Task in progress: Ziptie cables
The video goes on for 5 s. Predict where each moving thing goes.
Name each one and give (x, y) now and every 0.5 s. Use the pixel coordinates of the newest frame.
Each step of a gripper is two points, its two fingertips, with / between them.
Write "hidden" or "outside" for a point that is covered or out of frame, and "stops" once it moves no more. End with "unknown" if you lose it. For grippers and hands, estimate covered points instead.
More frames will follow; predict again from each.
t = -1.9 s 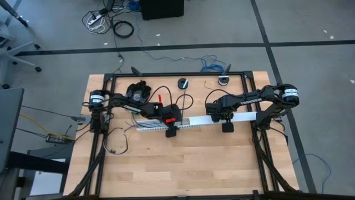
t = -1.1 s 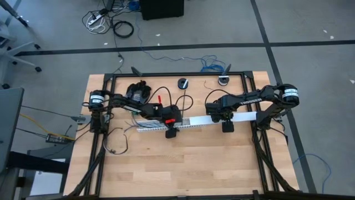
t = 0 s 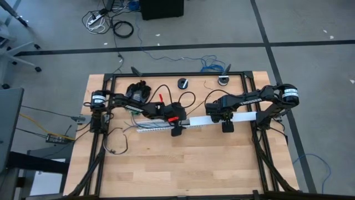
white slotted cable duct: (171, 124) (170, 123) (169, 117) (169, 119) (168, 120) (168, 122) stops
gray cable bundle: (154, 124) (154, 123) (153, 116) (152, 118) (152, 120) stops
black zip tie: (192, 111) (194, 106) (187, 96) (186, 99) (185, 102) (184, 106) stops
robot's left gripper: (186, 117)/(186, 128) (185, 115)/(186, 126) (181, 109)/(183, 120) (181, 108)/(183, 119) (183, 115)/(184, 126) (184, 118)/(184, 128) (184, 118)/(185, 128) (184, 119)/(185, 127) (184, 120)/(185, 127) (184, 120)/(185, 127) (183, 117)/(184, 127)
robot's right gripper: (226, 124)/(226, 117) (226, 125)/(225, 117) (226, 124)/(225, 117) (226, 125)/(225, 117) (225, 126)/(225, 118) (225, 126)/(224, 118) (224, 126)/(223, 119) (223, 126)/(222, 119) (222, 127)/(221, 120) (219, 129)/(218, 122) (220, 129)/(219, 122)

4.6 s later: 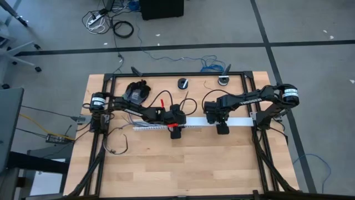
white slotted cable duct: (167, 123) (167, 123) (167, 122) (167, 122) (167, 122) (168, 123) (170, 123) (172, 123) (174, 124) stops
gray cable bundle: (151, 123) (151, 122) (151, 122) (151, 122) (151, 122) (152, 122) (153, 122) (155, 122) (157, 123) stops
black zip tie: (184, 106) (184, 106) (184, 106) (184, 106) (185, 106) (185, 106) (187, 107) (188, 107) (191, 108) stops
robot's left gripper: (184, 119)/(185, 126) (183, 116)/(184, 127) (179, 116)/(179, 127) (175, 117)/(176, 128) (176, 118)/(176, 128) (177, 119)/(177, 127) (180, 119)/(180, 127) (182, 119)/(182, 127) (180, 118)/(180, 129) (174, 119)/(174, 129) (175, 120)/(175, 128)

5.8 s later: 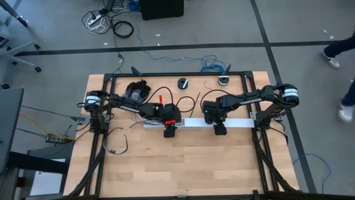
black zip tie: (194, 107) (194, 107) (194, 107) (194, 107) (193, 107) (192, 106) (192, 105) (190, 105) (188, 104) stops
robot's right gripper: (215, 130)/(214, 124) (215, 130)/(214, 124) (215, 130)/(214, 124) (215, 130)/(214, 124) (215, 130)/(214, 124) (213, 130)/(212, 124) (215, 131)/(214, 124) (212, 129)/(211, 122) (210, 128)/(208, 118) (214, 126)/(212, 114) (223, 128)/(222, 116)

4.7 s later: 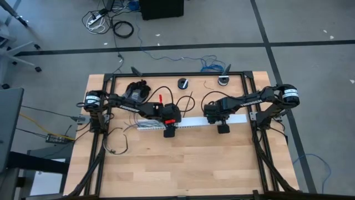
robot's left gripper: (177, 120)/(177, 128) (176, 120)/(176, 128) (177, 120)/(177, 128) (175, 119)/(175, 129) (169, 119)/(170, 129) (170, 119)/(171, 129) (171, 120)/(172, 128) (173, 120)/(173, 128) stops

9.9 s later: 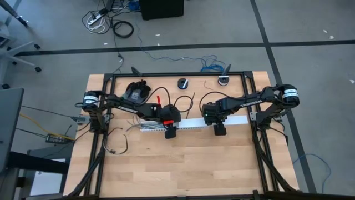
white slotted cable duct: (175, 124) (175, 123) (176, 122) (176, 122) (177, 122) (177, 122) (179, 122) stops
black zip tie: (190, 107) (190, 106) (191, 105) (191, 104) (193, 105) (193, 105) (194, 105) stops

